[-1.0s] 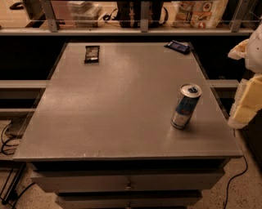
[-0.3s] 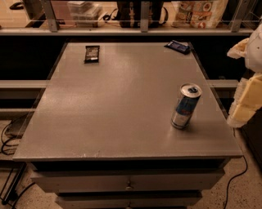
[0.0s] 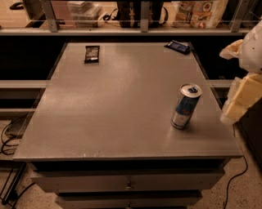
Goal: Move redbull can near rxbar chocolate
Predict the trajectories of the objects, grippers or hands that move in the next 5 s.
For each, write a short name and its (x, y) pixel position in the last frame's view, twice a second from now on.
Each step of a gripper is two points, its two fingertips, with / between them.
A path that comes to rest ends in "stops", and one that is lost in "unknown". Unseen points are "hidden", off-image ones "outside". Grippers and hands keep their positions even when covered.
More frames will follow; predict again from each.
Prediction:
blue and silver Red Bull can: (186, 106) (186, 106) (186, 106) (173, 95) (159, 85) (148, 76) (139, 69) (130, 64) (120, 60) (116, 52) (110, 48)
robot gripper: (226, 120)/(221, 55) (209, 118)/(203, 62) (193, 116)/(189, 73) (177, 104)/(175, 69) (161, 91)/(161, 65) (148, 81)/(149, 60) (139, 75)/(141, 55) (130, 69)/(132, 51) (119, 64)/(122, 49) (115, 57)/(117, 42) (110, 53)/(112, 39)

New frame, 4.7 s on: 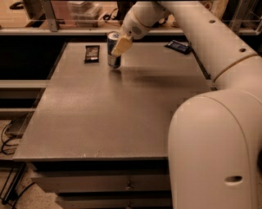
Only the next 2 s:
blue and silver Red Bull can: (114, 50) (108, 48) (106, 49) stops
robot gripper: (113, 54)/(116, 40) (108, 52)/(110, 38) (106, 53)/(108, 39) (106, 55)/(108, 40) (106, 56)/(107, 39)

